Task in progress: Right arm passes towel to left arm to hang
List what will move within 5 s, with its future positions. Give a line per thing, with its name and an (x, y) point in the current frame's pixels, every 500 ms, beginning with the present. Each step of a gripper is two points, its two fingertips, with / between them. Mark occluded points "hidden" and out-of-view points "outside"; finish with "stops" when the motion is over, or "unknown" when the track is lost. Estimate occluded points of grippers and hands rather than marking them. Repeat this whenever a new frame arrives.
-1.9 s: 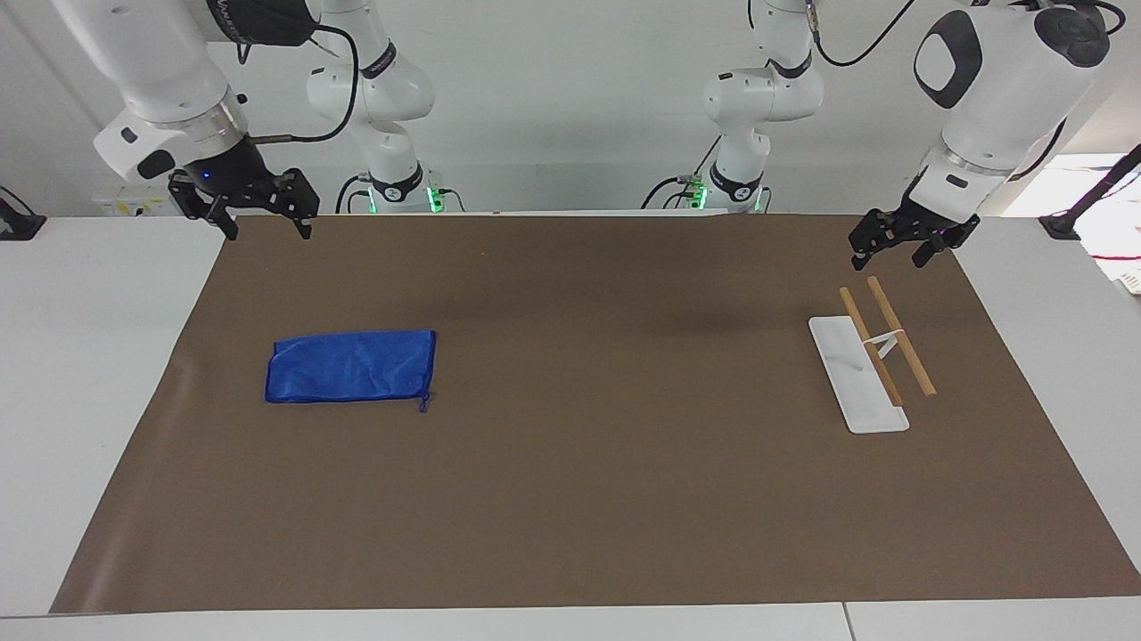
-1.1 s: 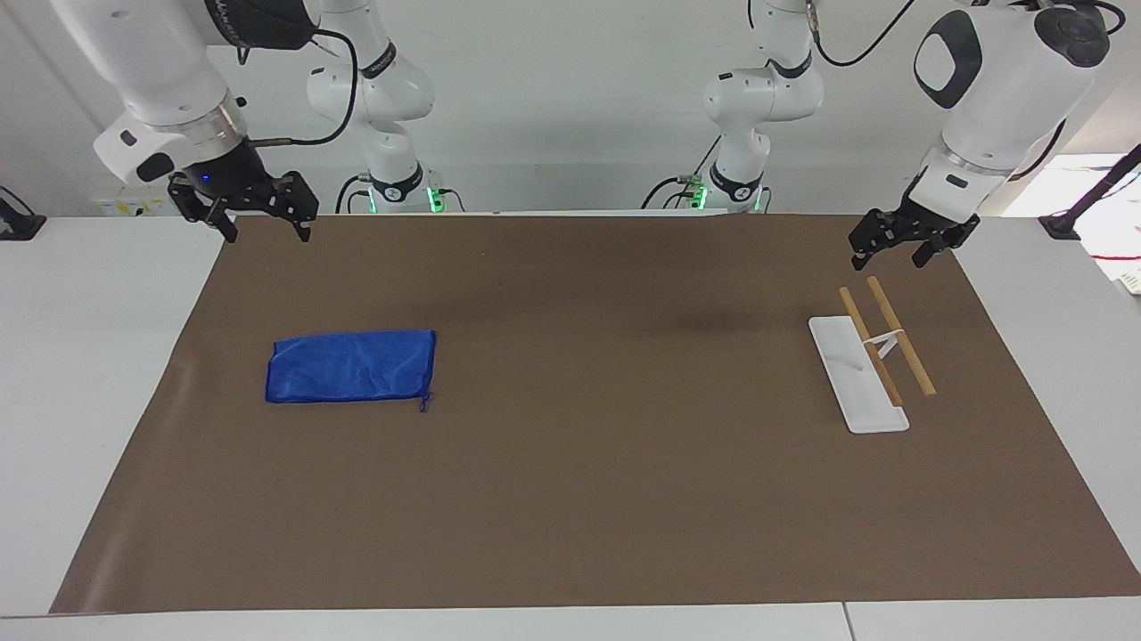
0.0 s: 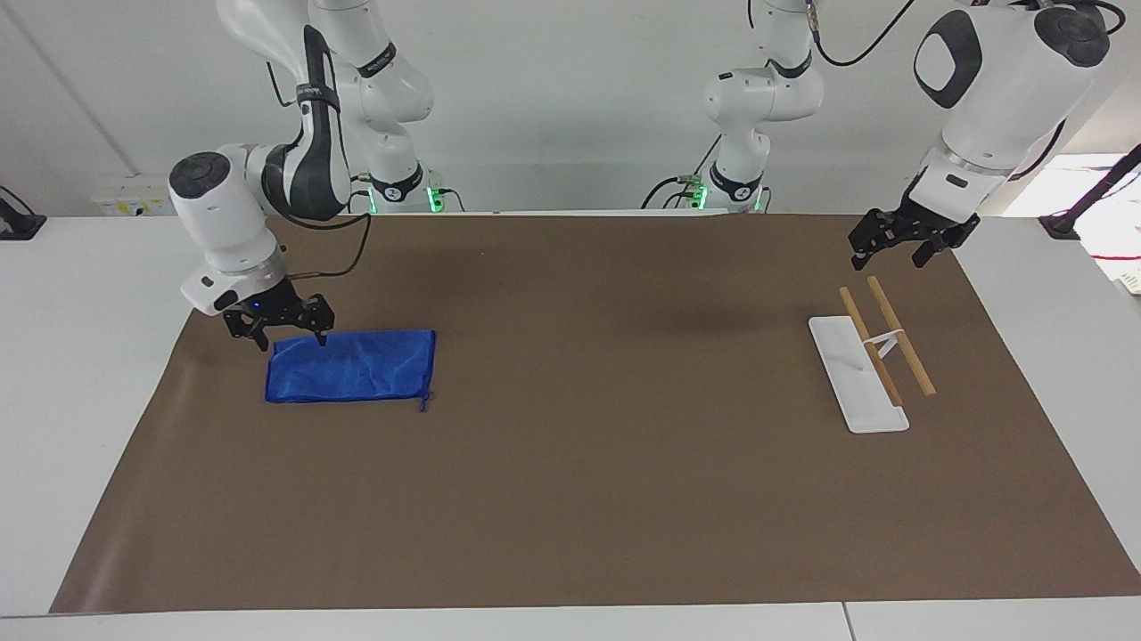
blue towel: (351, 367) (351, 367) (352, 368) (357, 368) (372, 357) (468, 348) (589, 335) (659, 318) (699, 300) (711, 292) (711, 292)
robot's left gripper: (860, 265)/(916, 262) (860, 265)/(916, 262) (860, 265)/(916, 262) (860, 265)/(916, 262) (860, 265)/(916, 262) (860, 265)/(916, 262) (859, 265)/(915, 263) (830, 268)/(878, 263) (773, 297)/(804, 277) (756, 314)/(753, 276) (728, 333)/(708, 294)
robot's right gripper: (267, 349)/(321, 345) (282, 373)/(333, 368) (292, 384)/(337, 380) (316, 382)/(321, 382) (326, 346)/(331, 346) (464, 339)/(467, 339) (572, 328)/(573, 330) (645, 320)/(646, 321) (700, 285)/(702, 286) stops

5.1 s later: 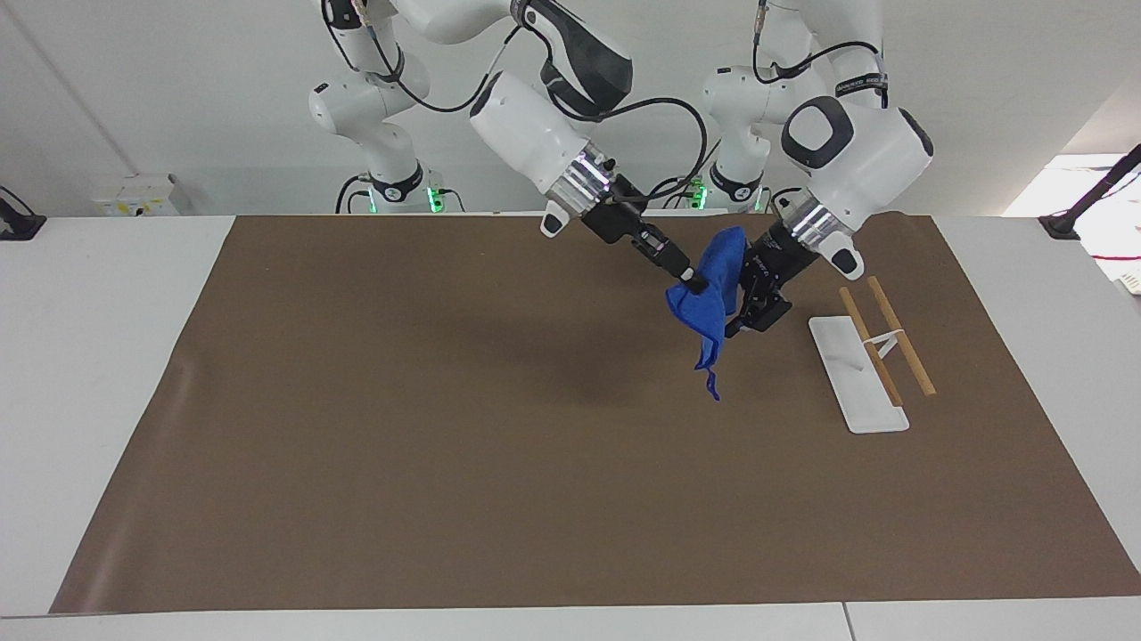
blue towel: (711, 292) (711, 296) (709, 317) (781, 345) (857, 331) (902, 324) (898, 329) (889, 335) (887, 338) (879, 343) (877, 344)
robot's left gripper: (728, 334)/(707, 295) (724, 325)/(722, 322) (734, 326)/(733, 325) (813, 329)/(812, 328) (915, 315)/(914, 314) (971, 311)/(971, 310) (955, 318)/(955, 317) (934, 326)/(934, 325) (980, 340)/(964, 324) (984, 333)/(973, 305) (879, 344)/(915, 330)
robot's right gripper: (703, 288)/(704, 289) (699, 292)/(701, 293) (677, 309)/(685, 312) (552, 369)/(591, 371) (387, 383)/(444, 382) (294, 284)/(358, 287) (248, 212)/(313, 220) stops

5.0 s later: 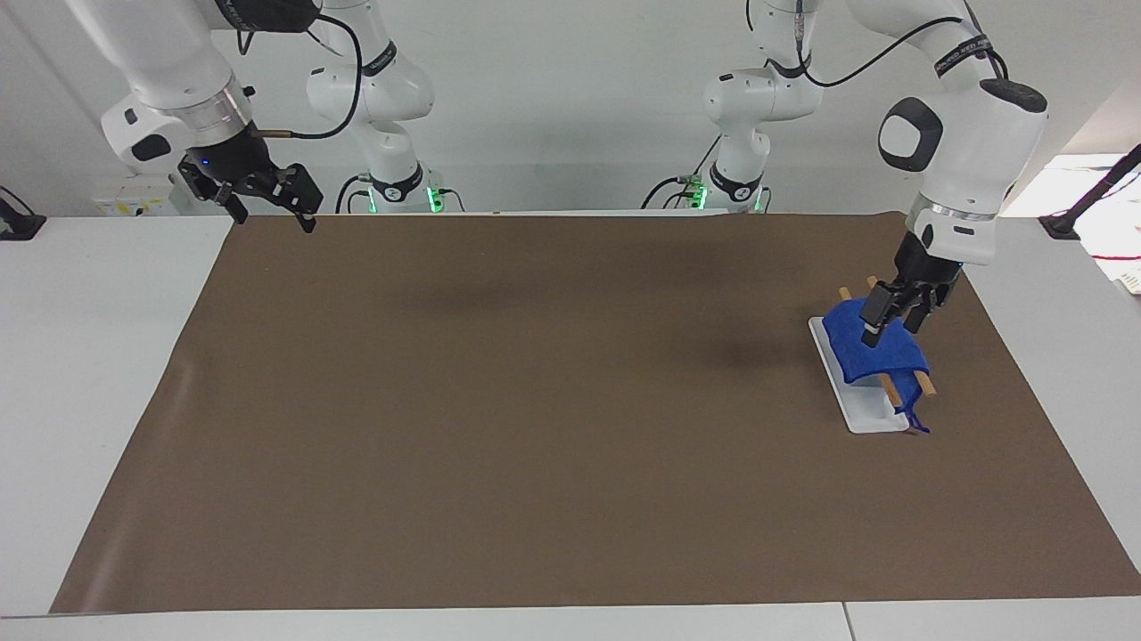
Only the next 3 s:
robot's left gripper: (871, 342)/(910, 330) (871, 286)/(923, 282) (879, 243)/(932, 243) stops

